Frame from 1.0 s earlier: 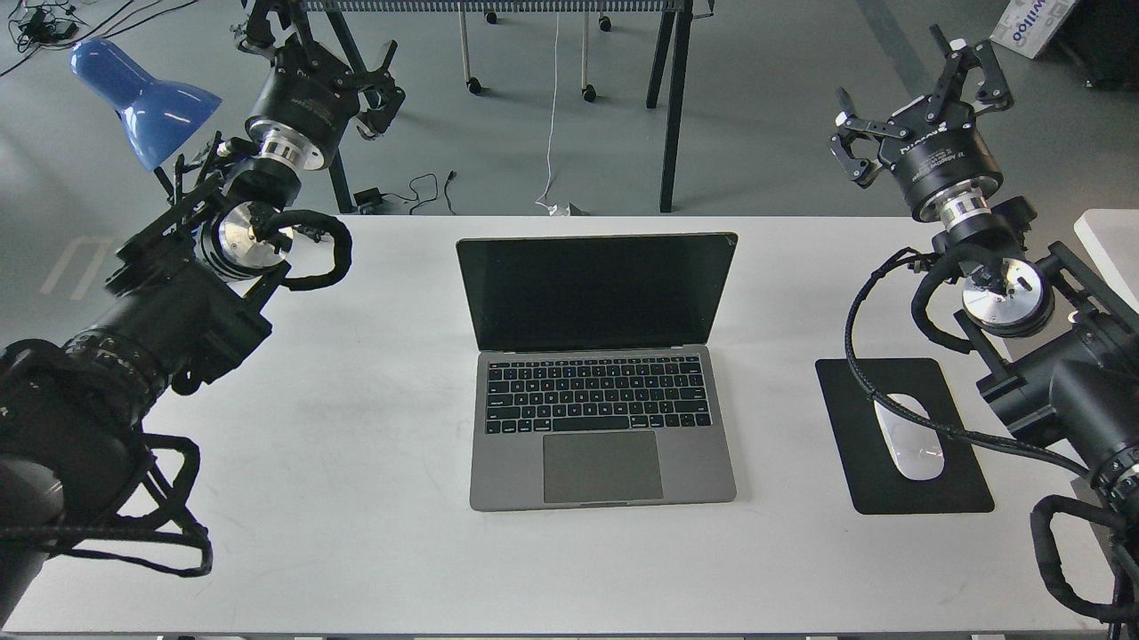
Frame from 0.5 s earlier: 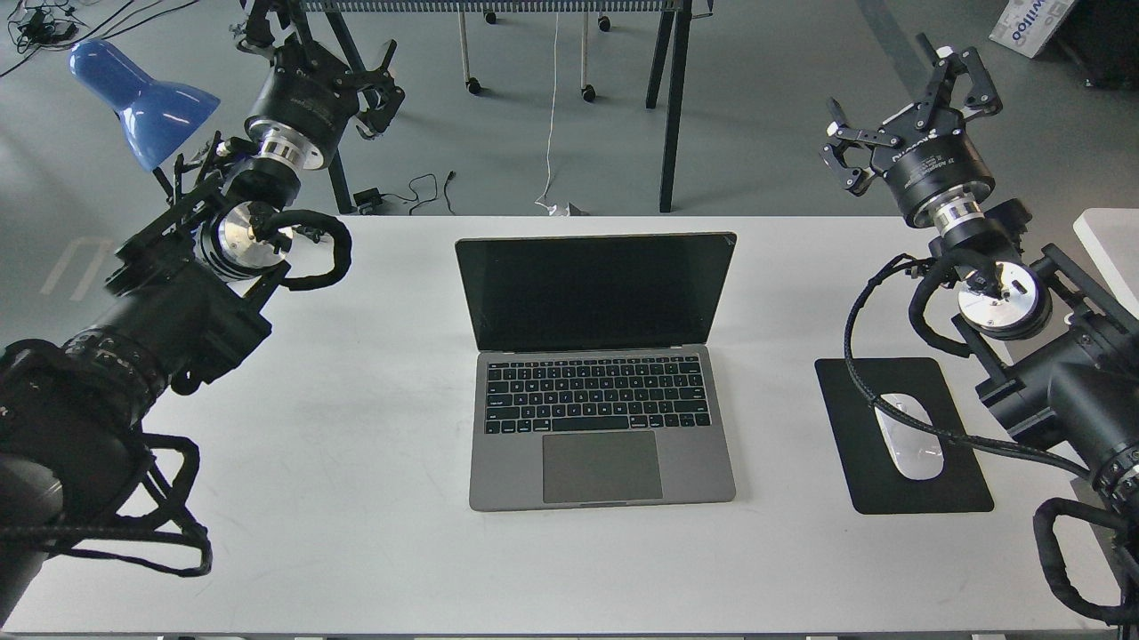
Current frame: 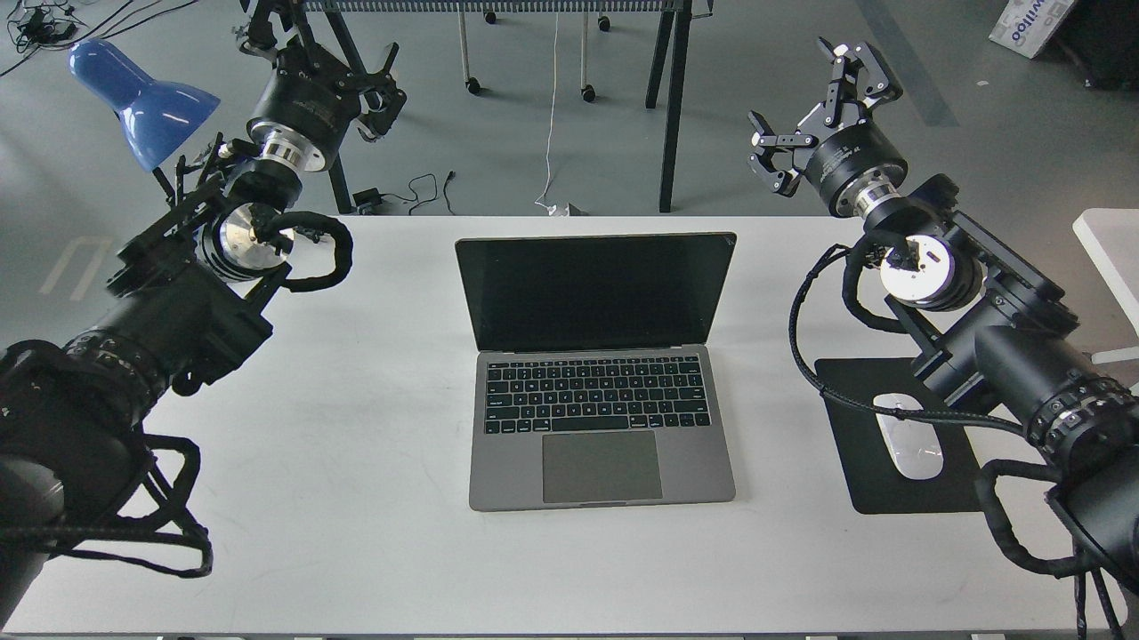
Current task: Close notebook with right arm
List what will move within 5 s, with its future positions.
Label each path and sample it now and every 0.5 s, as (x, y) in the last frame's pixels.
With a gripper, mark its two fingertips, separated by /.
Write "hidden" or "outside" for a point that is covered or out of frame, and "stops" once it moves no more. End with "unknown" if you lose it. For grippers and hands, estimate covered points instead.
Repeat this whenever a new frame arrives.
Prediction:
gray laptop: (600, 372) (600, 377) (600, 395) (600, 418) stops
robot's right gripper: (813, 41)/(751, 109) (696, 97)/(656, 168) (677, 141)/(646, 214) (673, 187)/(651, 260) (677, 229)/(655, 303) (685, 291)/(668, 365) (686, 353)/(676, 423) (677, 372)/(672, 440) stops

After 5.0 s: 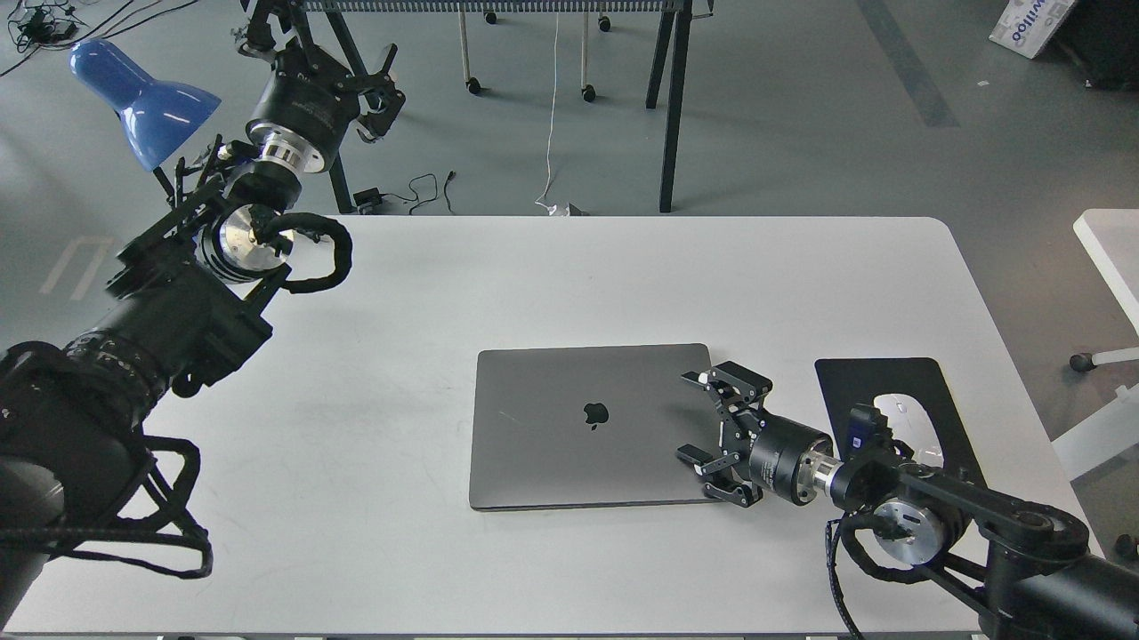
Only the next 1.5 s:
robot's right gripper: (684, 376)/(679, 444) (787, 200)/(753, 272) (937, 34)/(858, 102) unknown

